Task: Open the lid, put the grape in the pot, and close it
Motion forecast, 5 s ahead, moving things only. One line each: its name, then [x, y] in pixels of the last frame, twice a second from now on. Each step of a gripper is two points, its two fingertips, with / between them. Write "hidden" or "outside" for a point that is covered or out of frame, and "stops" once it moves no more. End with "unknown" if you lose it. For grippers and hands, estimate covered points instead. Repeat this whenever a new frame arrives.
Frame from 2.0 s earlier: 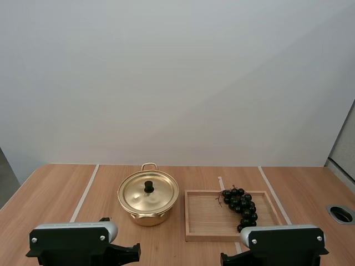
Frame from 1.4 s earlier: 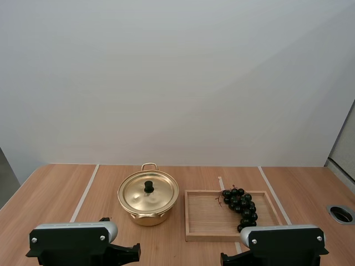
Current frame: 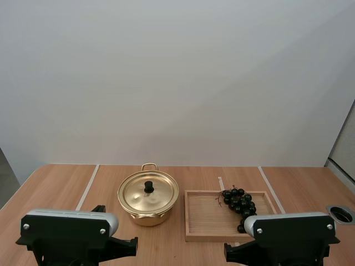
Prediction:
gold pot lid with black knob: [148, 192] [148, 192] [148, 192] [148, 192] [148, 192] [148, 192] [148, 192] [147, 191] [146, 168] [142, 137] [141, 134]
left gripper: [99, 206]/[104, 206] [88, 186]/[94, 187] [89, 183]/[108, 185] [102, 183]/[128, 186] [125, 182]/[146, 186] [138, 182]/[156, 186] [141, 186]/[157, 189] [144, 187]/[152, 189] [143, 164]/[150, 166] [137, 134]/[146, 137] [136, 132]/[144, 134]
right gripper: [256, 219]/[261, 219] [260, 210]/[265, 210] [251, 204]/[267, 203] [241, 199]/[268, 198] [237, 197]/[267, 197] [236, 198]/[267, 198] [237, 198]/[267, 198] [237, 199]/[267, 198] [233, 205]/[262, 202] [231, 200]/[257, 197] [229, 205]/[253, 202]

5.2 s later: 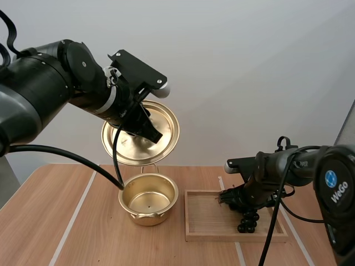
gold pot lid with black knob: [140, 133] [140, 129] [128, 77] [104, 37] [92, 30] [91, 29] [91, 29] [90, 28] [89, 32] [103, 62] [130, 118]
bunch of dark grapes: [241, 208] [241, 207] [232, 189] [200, 169] [168, 169] [156, 178] [152, 191] [149, 202] stops
left gripper: [135, 131]/[143, 134] [134, 126]/[143, 129] [121, 72]/[132, 76] [96, 30]/[111, 34] [84, 22]/[99, 27] [83, 21]/[98, 26] [82, 20]/[97, 25] [82, 19]/[97, 24] [81, 24]/[96, 28] [96, 57]/[109, 61] [125, 115]/[134, 118]
right gripper: [229, 207]/[252, 203] [233, 210]/[248, 208] [225, 190]/[236, 187] [192, 171]/[203, 167] [159, 173]/[170, 168] [147, 182]/[158, 178] [142, 191]/[156, 185] [136, 194]/[156, 185] [153, 183]/[174, 174] [195, 186]/[220, 176] [231, 201]/[259, 190]

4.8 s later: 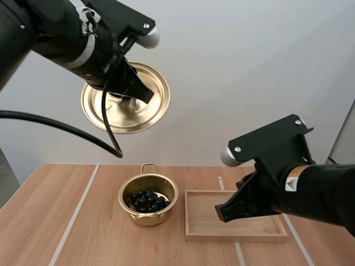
gold pot lid with black knob: [125, 98] [137, 148] [145, 182] [148, 192] stops
left gripper: [120, 95]/[130, 99] [133, 145]/[141, 147] [142, 179]/[149, 181] [145, 189]/[151, 191] [139, 182]/[158, 186] [125, 160]/[149, 166] [109, 171]/[136, 178] [105, 166]/[124, 171] [100, 161]/[112, 164] [101, 171]/[107, 173] [109, 202]/[114, 203]
right gripper: [225, 198]/[253, 186] [241, 207]/[269, 196] [250, 212]/[278, 201] [250, 212]/[278, 201] [250, 212]/[278, 201] [253, 196]/[270, 190] [252, 187]/[260, 185] [251, 185]/[258, 183] [250, 183]/[256, 182] [250, 190]/[255, 188] [251, 208]/[256, 208]

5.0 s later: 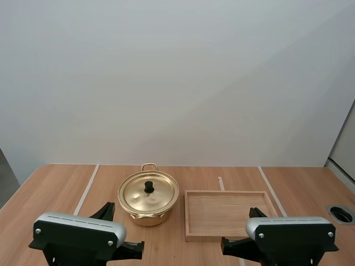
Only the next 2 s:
left gripper: [109, 202]/[114, 203] [110, 216]/[115, 217] stops
right gripper: [251, 208]/[256, 208] [251, 228]/[256, 228] stops

